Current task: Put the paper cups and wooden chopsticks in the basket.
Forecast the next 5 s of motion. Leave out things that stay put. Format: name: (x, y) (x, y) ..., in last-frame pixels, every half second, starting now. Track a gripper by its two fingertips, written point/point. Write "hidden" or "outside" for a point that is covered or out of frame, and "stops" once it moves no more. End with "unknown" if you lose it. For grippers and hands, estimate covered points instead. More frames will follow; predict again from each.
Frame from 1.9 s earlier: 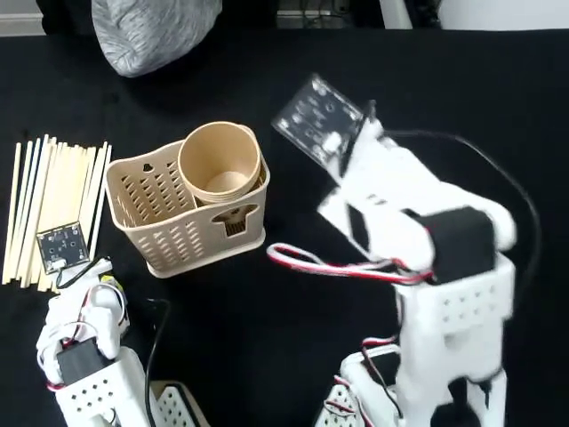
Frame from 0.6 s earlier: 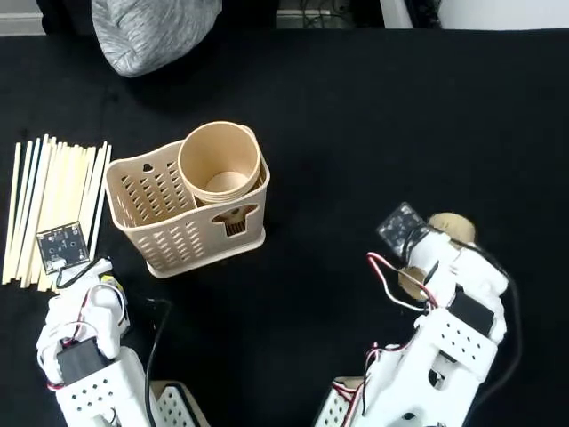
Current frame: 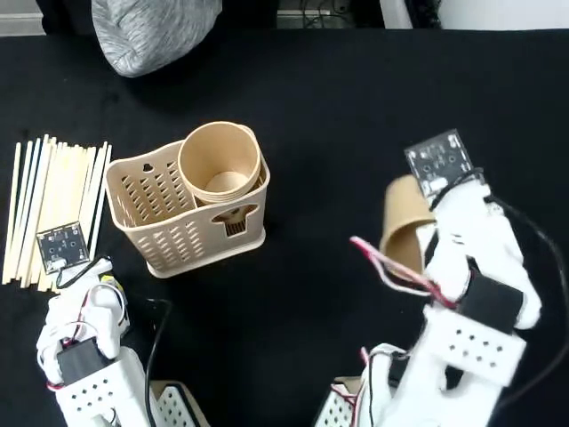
brown paper cup: (411, 227) (326, 162) (255, 117) (236, 138) (229, 171) (237, 171) (230, 164) (212, 163) (202, 161) (208, 168) (213, 174)
stack of brown paper cups: (220, 166) (220, 166) (220, 164) (220, 162) (220, 165) (220, 166) (220, 166) (219, 172) (216, 179) stops
right gripper: (423, 233)/(434, 224) (352, 164)/(362, 153) (284, 113)/(294, 102) (259, 136)/(269, 126) (252, 161)/(261, 150) (258, 158)/(267, 147) (243, 145)/(253, 134) (215, 131)/(224, 120) (205, 124)/(213, 113) (211, 137)/(220, 127) (216, 161)/(226, 147)

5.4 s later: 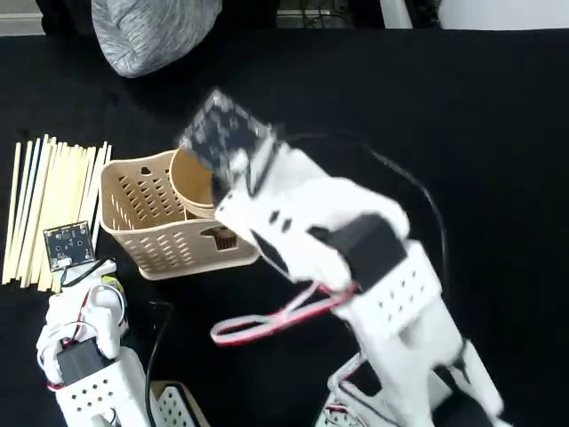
left gripper: (75, 267)/(85, 265) (75, 267)/(85, 265) (75, 267)/(85, 265) (49, 267)/(60, 263) (41, 257)/(54, 253) (20, 219)/(40, 215) (25, 205)/(53, 201) (37, 201)/(60, 199) (43, 197)/(53, 197) (41, 203)/(48, 203) (14, 186)/(21, 186)
right gripper: (216, 178)/(227, 160) (220, 189)/(236, 169) (221, 147)/(235, 137) (316, 131)/(325, 125) (339, 196)/(348, 192) (319, 211)/(327, 209) (317, 216)/(325, 213) stops

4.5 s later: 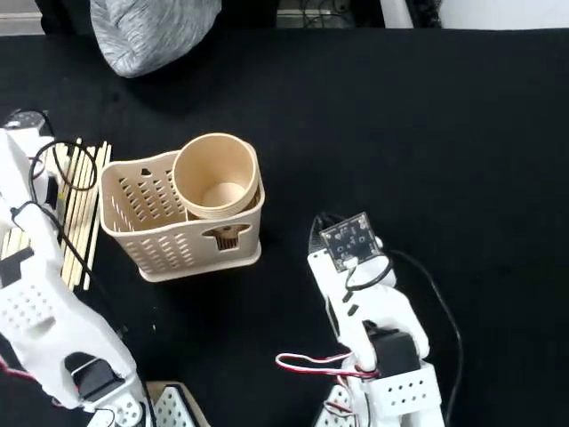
wooden chopstick: hidden hidden hidden hidden (92, 125) (114, 157) (136, 189) stops
wooden chopstick: (78, 218) (78, 218) (78, 218) (78, 218) (78, 218) (78, 218) (78, 218) (78, 218) (76, 218) (62, 212) (53, 205)
wooden chopstick: (72, 218) (72, 218) (72, 218) (72, 218) (72, 218) (72, 218) (72, 218) (72, 218) (71, 218) (59, 212) (50, 205)
wooden chopstick: (62, 216) (62, 216) (62, 216) (62, 216) (62, 216) (62, 216) (62, 216) (62, 216) (62, 216) (53, 210) (44, 203)
wooden chopstick: (68, 218) (68, 218) (68, 218) (68, 218) (68, 218) (68, 218) (68, 218) (68, 218) (68, 218) (56, 212) (47, 205)
wooden chopstick: (58, 217) (58, 217) (58, 217) (58, 217) (58, 217) (58, 217) (58, 217) (58, 217) (58, 217) (51, 212) (43, 205)
wooden chopstick: (52, 216) (52, 216) (52, 216) (52, 216) (52, 216) (52, 216) (52, 216) (52, 216) (52, 216) (48, 212) (40, 205)
left gripper: (41, 203)/(48, 203) (14, 186)/(21, 186) (3, 168)/(5, 165) (34, 155)/(38, 151) (90, 147)/(101, 141) (53, 164)/(96, 157) (6, 185)/(76, 179) (16, 199)/(71, 196) (31, 205)/(87, 206) (46, 203)/(69, 205) (40, 196)/(60, 197)

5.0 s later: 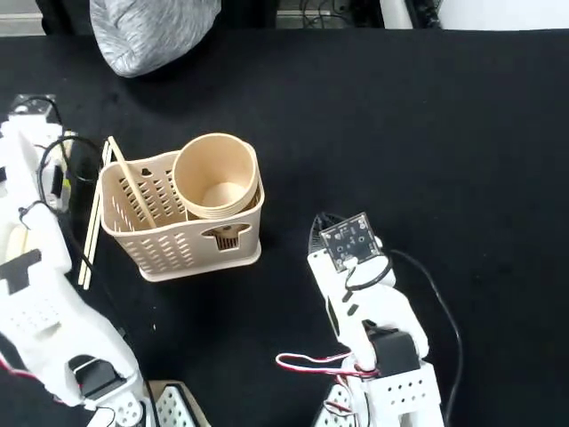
brown paper cup: (216, 174) (216, 174) (216, 174) (216, 174) (216, 174) (220, 175) (228, 174) (235, 170) stops
beige plastic basket: (182, 211) (182, 211) (182, 211) (182, 211) (182, 211) (186, 209) (195, 206) (201, 202) stops
stack of brown paper cups: (216, 181) (216, 181) (216, 181) (216, 181) (216, 181) (220, 181) (228, 180) (235, 176) stops
wooden chopstick: (136, 189) (136, 189) (136, 189) (136, 189) (136, 189) (136, 188) (149, 184) (180, 178) (196, 178) stops
wooden chopstick: (53, 205) (50, 200) (47, 196) (44, 191) (100, 200) (133, 205) stops
wooden chopstick: (50, 205) (47, 203) (45, 201) (43, 199) (91, 240) (119, 266) stops
wooden chopstick: (44, 203) (42, 198) (40, 193) (37, 189) (52, 180) (60, 175) stops
wooden chopstick: (47, 205) (42, 197) (36, 190) (31, 182) hidden hidden (98, 103) (197, 9) (252, 158) stops
wooden chopstick: (43, 205) hidden hidden hidden hidden (20, 220) hidden hidden hidden (11, 241) (11, 241)
wooden chopstick: (40, 205) hidden hidden hidden hidden (47, 231) hidden hidden hidden (47, 231) (47, 231)
left gripper: (40, 196)/(60, 197) (27, 176)/(42, 175) (13, 157)/(23, 152) (0, 138)/(4, 130) (0, 143)/(2, 138) (19, 144)/(25, 139) (47, 141)/(61, 136) (48, 142)/(60, 142) (50, 148)/(60, 151) (0, 189)/(14, 187) (1, 227)/(33, 222)

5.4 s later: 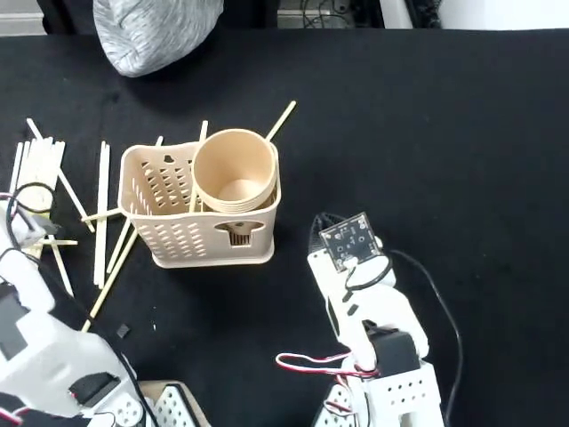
wooden chopstick: (11, 241) (13, 233) hidden hidden (31, 173) (31, 129) (69, 91) (108, 87) (120, 99) (126, 131) (141, 173)
wooden chopstick: (47, 231) (39, 237) (39, 237) (32, 211) (30, 177) (33, 130) (73, 91) (113, 87) (129, 102) (143, 157) (147, 175)
left gripper: (4, 245)/(40, 236) (20, 238)/(37, 233) (25, 230)/(36, 226) (23, 207)/(33, 204) (24, 179)/(35, 175) (29, 142)/(42, 136) (71, 115)/(86, 110) (112, 115)/(126, 112) (129, 130)/(142, 128) (125, 142)/(145, 140) (112, 148)/(136, 145)

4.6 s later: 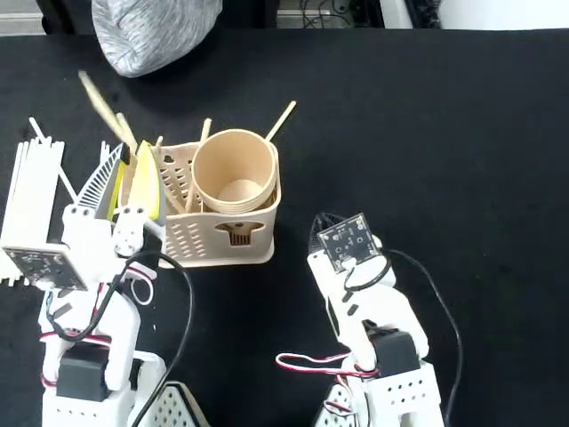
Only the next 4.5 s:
wooden chopstick: (62, 174) (62, 174) (62, 174) (62, 174) (62, 174) (61, 175) (58, 175) (68, 173) (72, 171) (82, 166)
wooden chopstick: (127, 138) (144, 182) stops
left gripper: (124, 144)/(145, 141) (109, 149)/(134, 146) (49, 157)/(75, 153) (3, 166)/(33, 159) (16, 176)/(55, 164) (28, 185)/(67, 175) (32, 185)/(63, 178) (36, 183)/(57, 178) (42, 181)/(58, 177) (52, 178)/(68, 175)

